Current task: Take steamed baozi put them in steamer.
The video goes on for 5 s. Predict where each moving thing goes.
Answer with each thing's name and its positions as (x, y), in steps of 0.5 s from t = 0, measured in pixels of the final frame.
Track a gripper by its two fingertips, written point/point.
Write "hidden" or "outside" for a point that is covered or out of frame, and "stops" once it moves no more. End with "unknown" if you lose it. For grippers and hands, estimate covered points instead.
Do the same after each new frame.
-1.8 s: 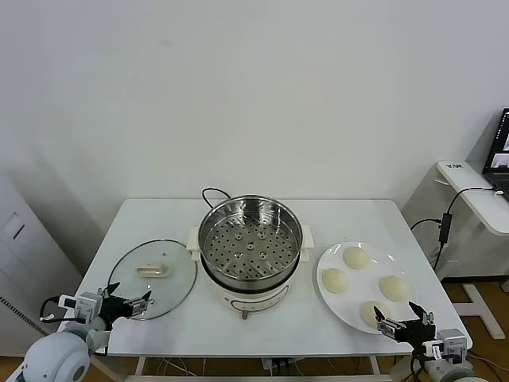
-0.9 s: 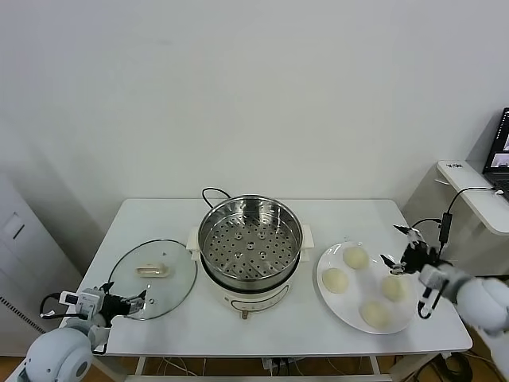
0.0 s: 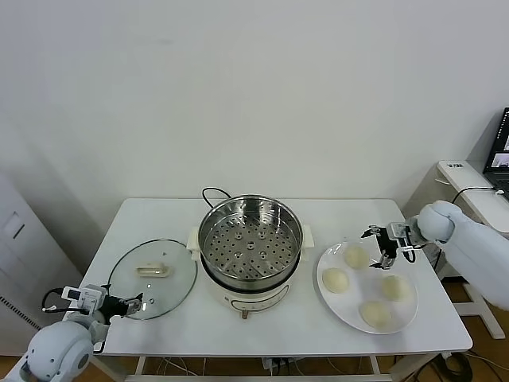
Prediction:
white steamed baozi: (355, 257) (355, 257) (357, 256) (324, 240) (291, 223) (258, 206) (252, 218) stops
robot's right gripper: (362, 239)/(369, 266) (355, 247)/(361, 268) (358, 246)/(362, 260) (328, 201)/(337, 214) (274, 194)/(289, 203) (251, 211)/(266, 215) (244, 220)/(264, 226) (260, 203)/(288, 214) (327, 207)/(350, 230) (345, 241)/(357, 269) (337, 262)/(346, 289)

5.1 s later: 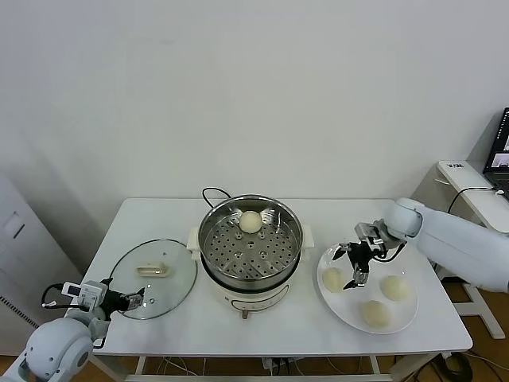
white steamed baozi: (335, 280) (335, 280) (344, 261) (305, 249) (266, 236) (233, 229) (227, 239) stops
robot's right gripper: (336, 264)/(345, 291) (336, 274)/(340, 290) (344, 247)/(349, 262) (314, 201)/(317, 217) (261, 206)/(261, 221) (235, 227)/(234, 242) (233, 230)/(231, 250) (283, 207)/(287, 234) (358, 247)/(370, 277) (372, 282)/(387, 312) (374, 295)/(388, 324)

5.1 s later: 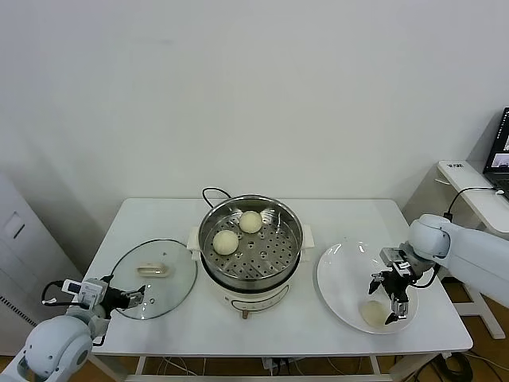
white steamed baozi: (375, 314) (375, 314) (362, 260) (301, 222) (256, 240) (247, 259) (247, 266) stops
robot's right gripper: (373, 297)/(386, 325) (375, 306)/(383, 323) (356, 246)/(364, 262) (292, 209)/(305, 222) (243, 240)/(262, 246) (239, 266)/(258, 267) (236, 256)/(268, 259) (300, 212)/(327, 229) (372, 234)/(392, 260) (387, 261)/(403, 289) (389, 274)/(403, 300)

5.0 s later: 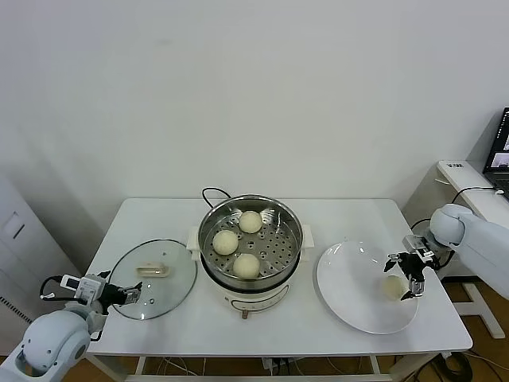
white steamed baozi: (394, 288) (377, 265) (360, 241) (321, 213) (282, 219) (271, 235) (268, 240) stops
robot's left gripper: (109, 274)/(139, 283) (111, 272)/(141, 281) (111, 271)/(142, 280) (113, 271)/(143, 281) (110, 273)/(141, 282) (108, 274)/(138, 283) (105, 273)/(136, 282) (100, 273)/(130, 284) (100, 257)/(125, 275) (120, 247)/(135, 270) (132, 252)/(139, 273)
robot's right gripper: (389, 274)/(403, 300) (393, 283)/(400, 297) (370, 246)/(375, 260) (318, 210)/(320, 223) (285, 216)/(285, 230) (274, 232)/(273, 245) (273, 222)/(270, 247) (295, 182)/(285, 205) (340, 160)/(318, 174) (407, 191)/(377, 195) (416, 220)/(384, 221)

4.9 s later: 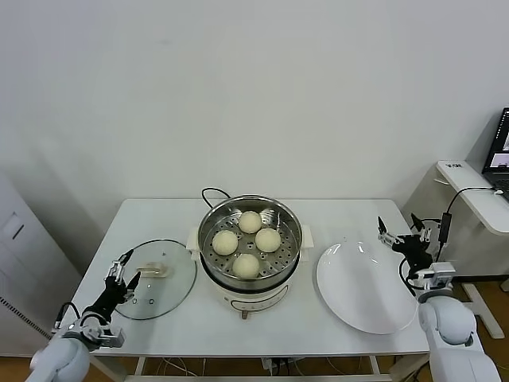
glass lid with cream handle: (153, 279) (153, 279) (153, 278) (146, 260) (138, 242) (138, 228) (166, 228) (199, 227) (222, 230) (241, 234) (249, 236)
robot's left gripper: (131, 251)/(139, 273) (141, 252)/(146, 273) (150, 247)/(154, 263) (147, 249)/(148, 253) (138, 233)/(138, 235) (136, 203)/(136, 205) (166, 204)/(166, 206) (202, 201)/(202, 203) (228, 204)/(228, 206) (243, 208)/(243, 210) (251, 210)/(251, 212)
robot's right gripper: (416, 217)/(384, 218) (416, 230)/(384, 231) (420, 235)/(389, 236) (416, 237)/(385, 237) (416, 236)/(384, 236) (417, 232)/(385, 232) (412, 230)/(380, 231) (411, 231)/(380, 232) (411, 233)/(380, 234) stops

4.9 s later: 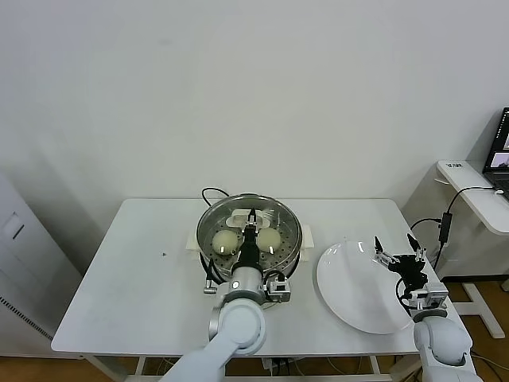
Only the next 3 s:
robot's left gripper: (251, 210)/(251, 211) (253, 211)/(253, 212) (252, 215)/(252, 217) (238, 210)/(244, 227) (181, 197)/(207, 219) (142, 204)/(170, 213) (132, 222)/(159, 226)
robot's right gripper: (412, 236)/(381, 237) (413, 238)/(382, 239) (415, 238)/(384, 238) (415, 237)/(384, 238) (401, 238)/(372, 240) (394, 242)/(364, 243) (394, 245)/(364, 246)

